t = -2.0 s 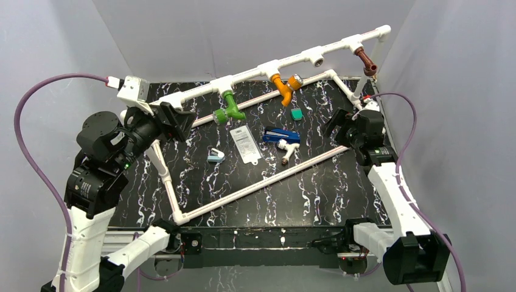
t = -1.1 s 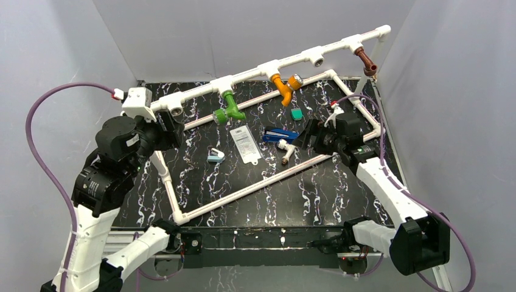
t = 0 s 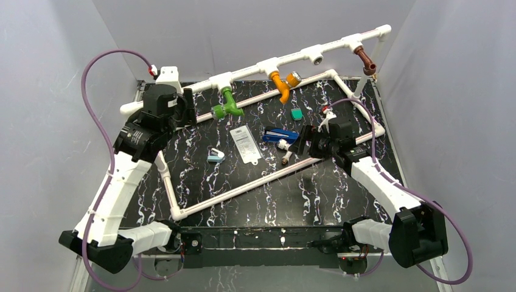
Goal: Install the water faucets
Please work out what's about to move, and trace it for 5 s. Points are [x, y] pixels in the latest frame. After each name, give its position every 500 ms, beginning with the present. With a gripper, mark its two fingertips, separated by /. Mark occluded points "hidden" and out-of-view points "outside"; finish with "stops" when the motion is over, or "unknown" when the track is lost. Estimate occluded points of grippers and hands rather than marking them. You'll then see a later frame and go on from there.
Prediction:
white faucet with chrome knob: [288, 150] [288, 150] [288, 150] [288, 150] [288, 150] [288, 150] [287, 149] [283, 151] [272, 153] [251, 162] [233, 165]
white pipe frame with colored faucets: [257, 122] [267, 118] [277, 116] stops
left gripper: [187, 127]/[195, 123] [192, 118]/[201, 115] [199, 113]/[207, 110] [201, 115]/[211, 111] [197, 128]/[208, 115] [190, 146]/[203, 123] [191, 154]/[204, 132] [192, 164]/[208, 142] [194, 177]/[215, 158] [200, 190]/[219, 172] [204, 196]/[224, 181]
right gripper: [289, 149]/[301, 156] [299, 147]/[302, 156] [299, 148]/[302, 158] [295, 148]/[296, 159] [287, 147]/[289, 158] [286, 147]/[290, 157] [287, 149]/[291, 156] [284, 151]/[287, 156] [271, 154]/[275, 159] [249, 163]/[253, 168] [232, 166]/[236, 170]

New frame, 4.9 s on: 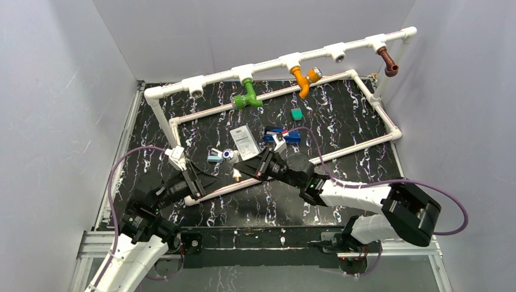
white faucet with chrome knob: [235, 165] [223, 168] [220, 169] [217, 169] [215, 169] [214, 169] [214, 170] [213, 174] [214, 181] [216, 189] [216, 196]
left gripper: [203, 196]/[223, 181] [206, 197]/[228, 182] [209, 198]/[227, 185] [212, 194]/[227, 185] [216, 190]/[227, 184] [221, 188]/[227, 183] [223, 188]/[227, 184] [222, 193]/[226, 190] [221, 202]/[224, 199] [219, 213]/[221, 209] [218, 221]/[221, 217]
right gripper: [233, 165]/[237, 169] [223, 167]/[227, 171] [219, 169]/[223, 173] [216, 169]/[219, 173] [212, 169]/[215, 173] [211, 168]/[215, 173] [213, 168]/[217, 174] [224, 171]/[227, 179] [231, 171]/[234, 186] [236, 168]/[240, 194] [219, 165]/[233, 192]

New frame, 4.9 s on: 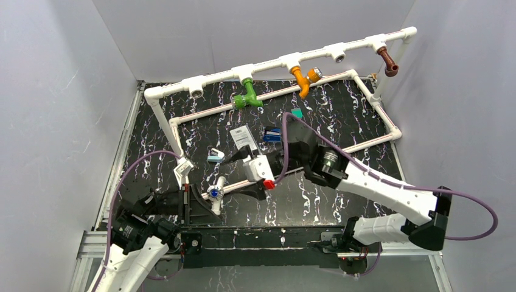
white faucet with chrome knob: [216, 195] [217, 198] [217, 199] [217, 199] [221, 202] [228, 208] [234, 202] [231, 189] [223, 178] [219, 175] [218, 175]
left gripper: [218, 221]/[221, 217] [218, 225]/[220, 221] [218, 226]/[220, 222] [218, 227]/[220, 223] [217, 228]/[221, 223] [216, 229]/[223, 221] [216, 216]/[223, 207] [214, 202]/[221, 195] [215, 197]/[220, 190] [215, 195]/[220, 189] [214, 192]/[219, 187]
right gripper: [220, 165]/[233, 192] [215, 171]/[233, 191] [212, 179]/[232, 192] [215, 184]/[228, 195] [224, 188]/[229, 196] [231, 194]/[237, 201] [240, 193]/[243, 201] [238, 187]/[239, 194] [229, 181]/[229, 187] [225, 177]/[225, 183] [224, 177]/[225, 183]

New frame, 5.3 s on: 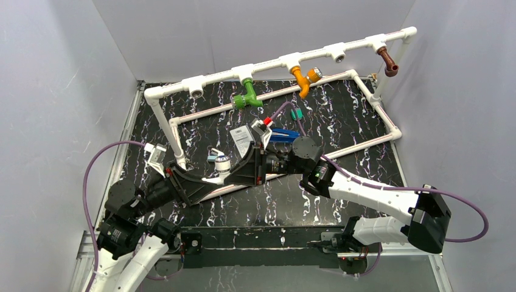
white faucet with chrome knob: [218, 175] [220, 175] [222, 177] [222, 175] [222, 174] [223, 174] [230, 168] [236, 158] [233, 150] [225, 149] [219, 147]
left gripper: [213, 190]/[219, 185] [213, 188]/[218, 184] [212, 190]/[218, 185] [213, 188]/[218, 183] [213, 187]/[219, 182] [214, 186]/[219, 181] [203, 185]/[219, 170] [195, 159]/[211, 137] [190, 117]/[202, 103] [186, 86]/[197, 83] [174, 77]/[186, 74]
right gripper: [224, 177]/[225, 183] [226, 178]/[226, 185] [231, 176]/[229, 186] [231, 174]/[229, 185] [229, 176]/[228, 183] [229, 177]/[228, 183] [237, 171]/[235, 177] [243, 162]/[240, 168] [242, 154]/[239, 160] [235, 152]/[232, 158] [228, 150]/[226, 155]

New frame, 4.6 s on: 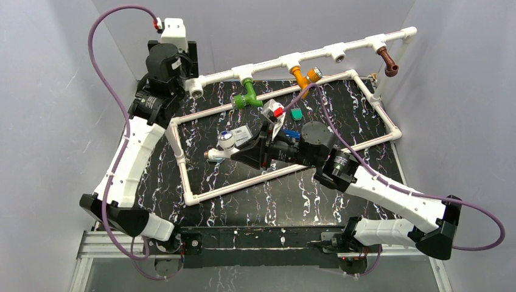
white faucet with chrome knob: [223, 149] [218, 146] [213, 136] [210, 128] [209, 121] [197, 130] [195, 125] [195, 122] [194, 119] stops
left gripper: [185, 80]/[196, 77] [170, 76]/[182, 73] [172, 85]/[184, 81] [170, 89]/[182, 85] [168, 96]/[180, 91] stops
right gripper: [233, 152]/[231, 158] [226, 149]/[224, 154] [217, 143]/[215, 148] [216, 136]/[212, 140] [218, 133]/[213, 136] [208, 135]/[204, 141] [206, 132]/[202, 137] [205, 128]/[201, 133] [204, 126]/[200, 131] stops

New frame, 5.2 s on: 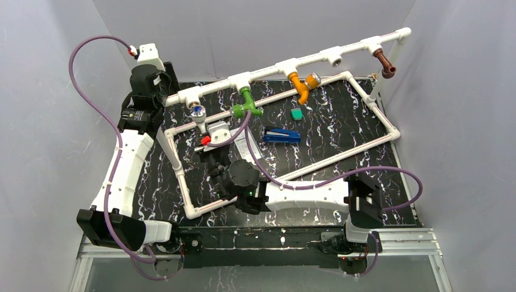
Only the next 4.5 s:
right gripper: [204, 128]/[198, 130] [203, 128]/[196, 129] [199, 126]/[194, 127] [196, 125]/[193, 127] [193, 122]/[191, 127] [193, 121]/[190, 126] [192, 118]/[190, 122] [192, 118]/[191, 124] [194, 124]/[192, 130] [210, 127]/[207, 133]

